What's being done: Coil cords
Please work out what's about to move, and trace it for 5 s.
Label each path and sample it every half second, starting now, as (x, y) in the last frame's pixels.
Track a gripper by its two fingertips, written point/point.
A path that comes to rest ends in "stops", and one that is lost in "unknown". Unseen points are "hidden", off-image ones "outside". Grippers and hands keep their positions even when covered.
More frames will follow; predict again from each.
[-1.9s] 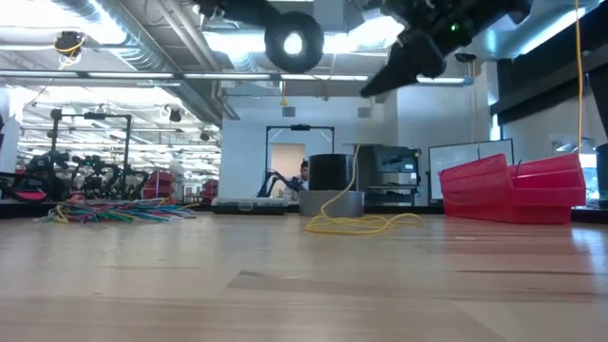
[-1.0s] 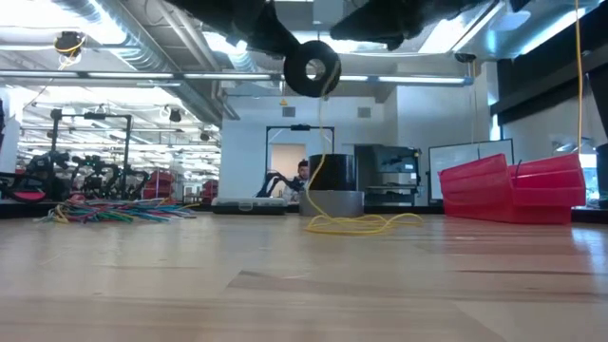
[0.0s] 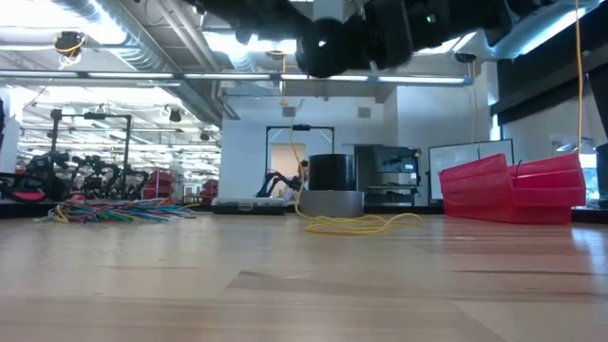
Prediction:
black spool: (322, 48) (322, 31) (319, 24) (315, 18) (313, 21) (298, 6) (294, 3) (292, 13) (290, 24) (304, 60) (311, 61)
yellow cord: (333, 185) (340, 191) (342, 191) (341, 189) (341, 190) (340, 186) (339, 185) (348, 183) (360, 181) (356, 178) (347, 177)
robot's left gripper: (318, 34)/(318, 34) (314, 16)/(314, 16) (313, 14)/(313, 14) (308, 3)/(308, 3) (308, 5)/(308, 5) outside outside outside (287, 5)/(287, 5) (301, 45)/(301, 45) (312, 45)/(312, 45)
robot's right gripper: (302, 62)/(302, 62) (311, 85)/(311, 85) (356, 102)/(352, 95) (324, 136)/(322, 132) (318, 136)/(318, 134) (322, 132)/(322, 132) (310, 124)/(310, 124) (316, 137)/(316, 136) (352, 73)/(352, 73) (342, 25)/(342, 25) (314, 23)/(314, 24)

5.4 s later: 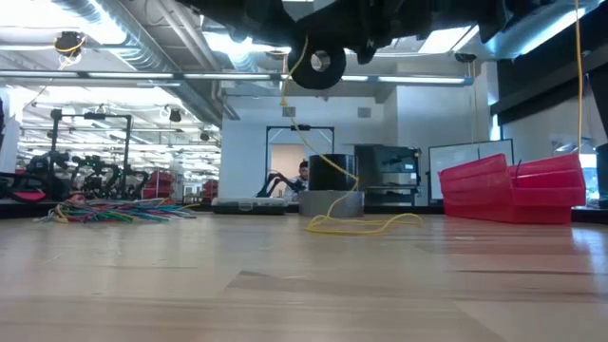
black spool: (316, 63) (316, 64) (319, 60) (320, 46) (314, 27) (303, 13) (302, 13) (301, 14) (293, 22) (291, 42) (297, 65)
yellow cord: (339, 176) (337, 178) (336, 177) (339, 179) (341, 180) (338, 178) (340, 178) (342, 178) (349, 179) stops
robot's left gripper: (312, 47)/(312, 47) (311, 48)/(311, 48) (317, 39)/(317, 39) (321, 16)/(321, 16) (317, 7)/(317, 7) outside outside outside outside (290, 29)/(290, 29) (297, 49)/(297, 49)
robot's right gripper: (298, 25)/(298, 26) (294, 55)/(294, 55) (293, 45)/(293, 46) (297, 68)/(297, 68) (317, 103)/(321, 100) (333, 83)/(332, 83) (290, 131)/(293, 129) (292, 129)/(292, 128) (331, 104)/(331, 104) (337, 69)/(337, 69) (329, 39)/(329, 39)

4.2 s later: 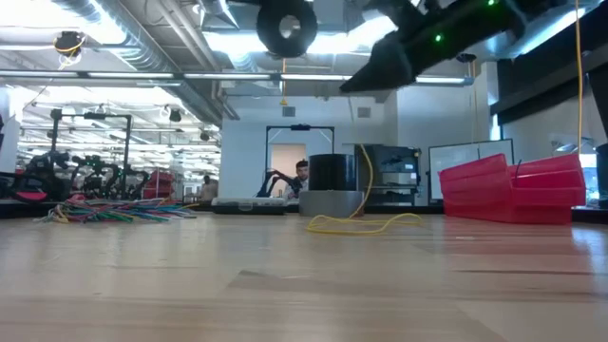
black spool: (287, 28) (293, 51) (299, 74) (311, 70) (317, 64) (321, 52) (320, 38) (317, 37) (316, 40) stops
robot's left gripper: (290, 5)/(290, 5) (294, 42)/(294, 42) (301, 56)/(301, 56) (312, 52)/(312, 52) (318, 37)/(318, 37) (319, 33)/(320, 33) (318, 15)/(318, 15) (317, 17)/(317, 17) (316, 21)/(316, 21) stops
robot's right gripper: (343, 89)/(343, 89) (333, 57)/(333, 58) (324, 36)/(324, 37) (302, 33)/(302, 34) (297, 48)/(297, 48) (302, 72)/(302, 73) (325, 110)/(323, 109) (325, 98)/(324, 98) (336, 115)/(336, 115) (383, 139)/(379, 135) (356, 125)/(352, 123)

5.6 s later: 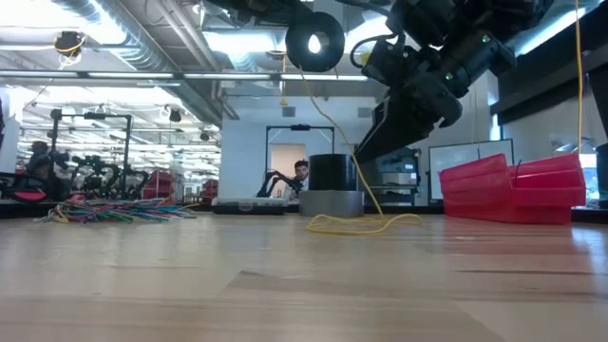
black spool: (315, 42) (314, 42) (314, 44) (311, 57) (308, 71) (330, 73) (329, 47) (323, 30) stops
yellow cord: (352, 181) (352, 181) (356, 181) (350, 179) (344, 177) (332, 174) stops
robot's left gripper: (316, 23)/(316, 23) (316, 23)/(316, 23) (316, 23)/(316, 23) (313, 36)/(313, 36) (310, 54)/(311, 54) (329, 55)/(330, 55) (327, 21)/(328, 21) (319, 14)/(319, 14) stops
robot's right gripper: (358, 159)/(354, 159) (355, 150)/(350, 154) (368, 148)/(367, 148) (357, 92)/(357, 92) (336, 29)/(336, 29) (300, 44)/(300, 44) (304, 77)/(304, 77) (320, 109)/(320, 109) (346, 112)/(346, 114) (336, 87)/(331, 91) (319, 121)/(318, 117)

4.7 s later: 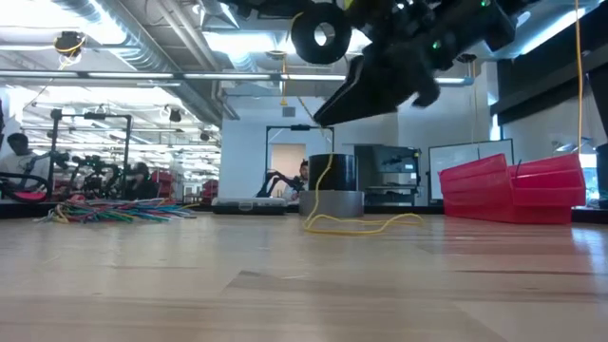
black spool: (321, 33) (321, 32) (320, 16) (296, 33) (266, 75) (266, 70) (276, 59) (278, 56) (278, 57) (278, 61) (274, 67)
yellow cord: (333, 174) (334, 174) (340, 175) (342, 179) (341, 186) (337, 187) (329, 184) (329, 183) (330, 184) (337, 185) (337, 181)
robot's left gripper: (318, 13)/(319, 13) (319, 13)/(319, 13) outside (298, 7)/(298, 7) (268, 55)/(268, 55) (271, 51)/(271, 51) (279, 39)/(279, 39) (282, 35)/(282, 35) (281, 37)/(281, 37) (280, 38)/(280, 38) (277, 49)/(277, 49)
robot's right gripper: (320, 118)/(317, 116) (318, 125)/(317, 121) (329, 144)/(329, 143) (341, 152)/(341, 151) (343, 150)/(343, 149) (345, 142)/(345, 136) (338, 134)/(334, 130) (327, 171)/(325, 162) (329, 177)/(327, 169) (345, 166)/(345, 166) (344, 89)/(344, 89)

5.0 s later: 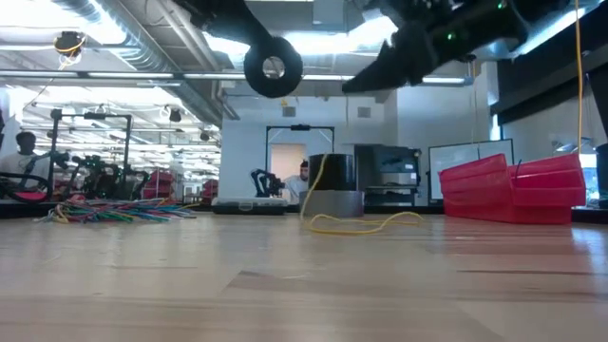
black spool: (274, 67) (294, 86) (317, 85) (323, 86) (323, 80) (322, 75) (321, 67) (312, 48) (307, 46) stops
yellow cord: (337, 181) (336, 180) (326, 178) (318, 177) (321, 180) (325, 181) (326, 181) (333, 182) stops
robot's left gripper: (277, 49)/(277, 49) (293, 70)/(293, 70) (314, 69)/(314, 69) (318, 71)/(318, 71) (318, 65)/(318, 65) (320, 54)/(320, 54) (321, 46)/(321, 46) (305, 25)/(305, 25) (294, 31)/(294, 31) stops
robot's right gripper: (344, 89)/(344, 89) (339, 67)/(339, 67) (321, 45)/(321, 45) (293, 45)/(293, 45) (298, 70)/(298, 71) (306, 88)/(307, 88) (305, 85)/(305, 85) (325, 114)/(325, 113) (325, 116)/(325, 116) (359, 131)/(357, 125) (323, 160)/(324, 159)

